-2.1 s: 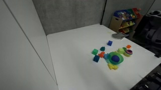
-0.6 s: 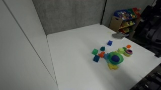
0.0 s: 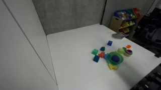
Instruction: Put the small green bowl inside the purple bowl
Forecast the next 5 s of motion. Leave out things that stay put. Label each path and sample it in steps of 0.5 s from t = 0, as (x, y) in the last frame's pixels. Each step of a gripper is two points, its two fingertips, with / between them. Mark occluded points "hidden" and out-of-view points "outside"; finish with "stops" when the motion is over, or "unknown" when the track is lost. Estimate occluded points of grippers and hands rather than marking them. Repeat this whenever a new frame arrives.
small green bowl: (125, 49) (125, 49) (125, 49) (125, 49) (125, 49) (125, 49) (125, 49) (125, 49) (126, 48) (127, 47) (130, 47)
gripper: (150, 33)/(139, 32) (149, 34)/(138, 33) (145, 37)/(134, 35) (140, 41)/(131, 39) (137, 44)/(129, 43) (135, 47)/(127, 46) (133, 49)/(125, 48) (131, 51)/(125, 49) (128, 49)/(127, 48) (131, 46)/(130, 46) (134, 46)/(133, 45)

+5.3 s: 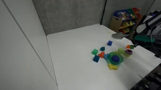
small green bowl: (132, 47) (131, 49) (131, 50) (130, 50) (130, 50) (130, 50) (130, 50) (130, 51) stops
gripper: (135, 47)/(134, 47) (135, 49)/(134, 49) (134, 50)/(133, 50) (136, 49)/(131, 48) (137, 47)/(128, 45) (133, 48)/(124, 46) (131, 48)/(123, 47) (131, 50)/(123, 48) (132, 50)/(125, 48) (135, 46)/(126, 45) (142, 39)/(132, 40)

